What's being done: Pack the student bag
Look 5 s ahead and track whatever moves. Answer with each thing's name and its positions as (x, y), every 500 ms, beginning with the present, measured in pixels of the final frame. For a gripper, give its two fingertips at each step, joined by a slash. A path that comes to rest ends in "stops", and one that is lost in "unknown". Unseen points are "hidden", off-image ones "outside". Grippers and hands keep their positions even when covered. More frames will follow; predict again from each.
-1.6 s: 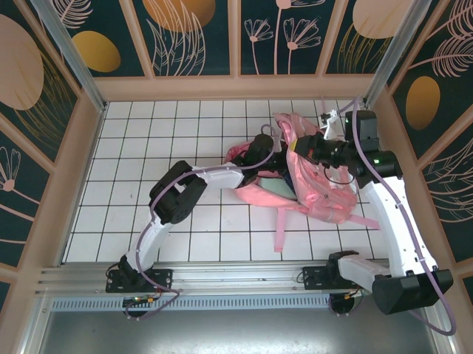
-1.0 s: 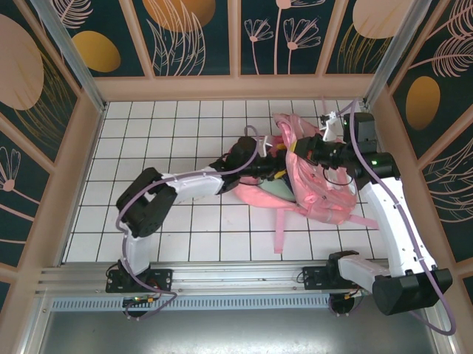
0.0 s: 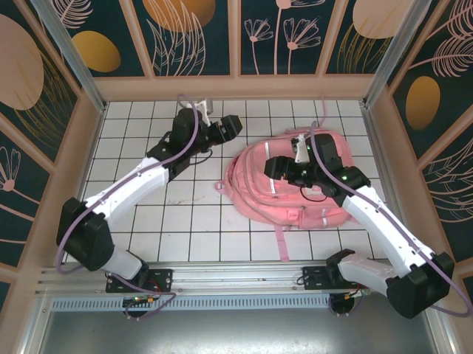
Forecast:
pink backpack: (288, 181) (283, 177) (279, 174) (274, 171) (271, 173) (267, 174) (261, 175) (246, 171) (242, 170) (237, 164) (229, 156)
robot's left gripper: (223, 128)/(239, 122) (252, 117)/(269, 113) (252, 146)/(264, 140) (230, 173)/(242, 164) (234, 193)/(249, 187) (209, 186)/(224, 177) (211, 170)/(224, 159) (194, 133)/(210, 123) (213, 174)/(232, 174) (196, 183)/(215, 182) (204, 200)/(224, 199)
robot's right gripper: (265, 168)/(281, 173) (320, 195)/(331, 208) (322, 192)/(329, 205) (311, 151)/(319, 162) (288, 131)/(297, 138) (297, 141)/(308, 150) (296, 160)/(307, 169) (279, 176)/(288, 180) (277, 199)/(284, 201) (237, 199)/(242, 200) (243, 191)/(252, 192)

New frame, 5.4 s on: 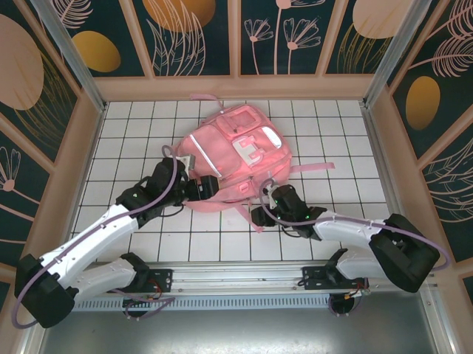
pink backpack: (231, 159) (231, 159) (231, 159) (232, 160) (235, 162) (237, 163) (238, 165) (237, 167) (237, 167) (237, 167) (239, 159)
robot's left gripper: (197, 186)/(216, 184) (195, 188)/(214, 185) (193, 188)/(212, 184) (179, 180)/(200, 174) (170, 175)/(186, 163) (181, 180)/(186, 175) (185, 183)/(185, 183) (182, 184)/(182, 184) (182, 184)/(182, 184) (182, 184)/(182, 184) (187, 185)/(187, 184)
robot's right gripper: (253, 213)/(264, 211) (249, 211)/(259, 206) (246, 204)/(251, 202) (253, 205)/(254, 205) (263, 205)/(263, 204) (265, 205)/(266, 204) (266, 206)/(267, 206) (260, 214)/(261, 213) (249, 218)/(250, 217) (235, 221)/(235, 220) (241, 209)/(241, 209)

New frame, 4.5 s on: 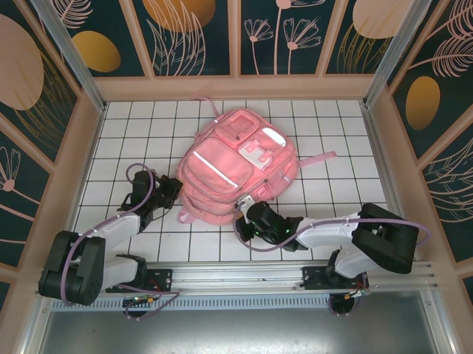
pink backpack: (237, 167) (239, 159) (242, 152) (244, 147) stops
robot's left gripper: (182, 184)/(182, 184) (187, 185)/(188, 184) (201, 185)/(201, 184) (217, 178)/(217, 178) (220, 179)/(221, 178) (217, 179)/(218, 178) (212, 181)/(221, 175) (237, 200)/(249, 198) (251, 201)/(263, 201) (251, 198)/(263, 200) (254, 197)/(265, 199)
robot's right gripper: (235, 221)/(235, 220) (241, 209)/(242, 209) (256, 194)/(257, 193) (267, 184)/(267, 184) (259, 195)/(260, 195) (248, 198)/(249, 198) (239, 206)/(246, 201) (272, 178)/(276, 177) (276, 185)/(280, 186) (275, 192)/(275, 192) (267, 199)/(267, 199)

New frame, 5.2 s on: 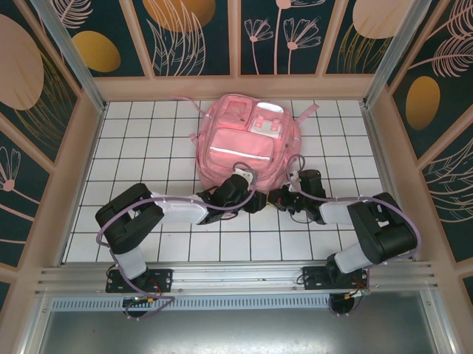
robot's left gripper: (256, 196)/(265, 198) (257, 195)/(258, 195) (254, 195)/(255, 195) (252, 198)/(252, 198) (250, 200)/(250, 200) (250, 200)/(250, 200) (249, 200)/(249, 200) (240, 200)/(241, 201) (235, 199)/(236, 199) (228, 202)/(228, 202) (233, 197)/(239, 200)
robot's right gripper: (265, 198)/(265, 198) (266, 196)/(266, 196) (276, 183)/(280, 186) (273, 180)/(277, 190) (266, 179)/(269, 188) (262, 180)/(264, 187) (262, 182)/(262, 182) (263, 183)/(263, 183) (265, 182)/(265, 182) (279, 173)/(280, 174) (277, 171)/(284, 177)

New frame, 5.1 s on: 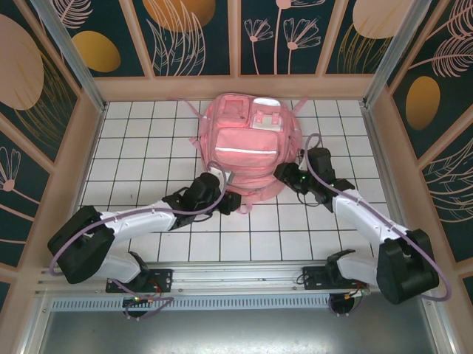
robot's left gripper: (234, 196)/(240, 198) (246, 191)/(251, 192) (250, 189)/(259, 191) (259, 186)/(260, 186) (256, 183)/(257, 183) (253, 186)/(253, 186) (255, 186)/(258, 186) (256, 185)/(256, 185) (244, 181)/(244, 181) (247, 194)/(251, 195) (260, 202)/(265, 204)
robot's right gripper: (275, 172)/(283, 177) (263, 184)/(268, 187) (264, 183)/(268, 186) (264, 182)/(265, 183) (267, 183)/(267, 183) (263, 187)/(263, 187) (264, 189)/(265, 189) (265, 189)/(266, 190) (269, 191)/(269, 191) (268, 187)/(273, 189) (270, 191)/(275, 194)

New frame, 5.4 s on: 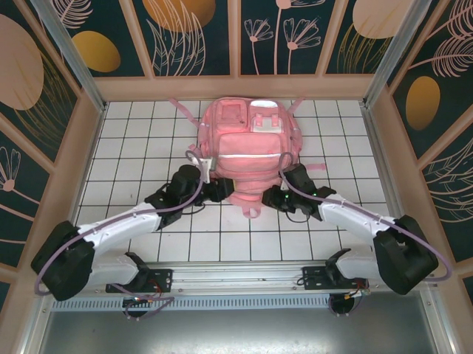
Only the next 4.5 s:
robot's left gripper: (227, 183)/(235, 183) (212, 190)/(221, 189) (212, 194)/(221, 193) (213, 193)/(222, 193) (220, 195)/(226, 194) (223, 195)/(228, 194) (209, 174)/(221, 171) (212, 179)/(218, 176) (237, 189)/(241, 188) (237, 188)/(241, 187)
robot's right gripper: (263, 199)/(268, 201) (261, 192)/(266, 194) (261, 189)/(263, 190) (260, 189)/(260, 190) (254, 187)/(254, 187) (246, 192)/(247, 192) (256, 194)/(256, 194) (276, 184)/(276, 184) (280, 193)/(285, 196) (291, 190)/(296, 191)

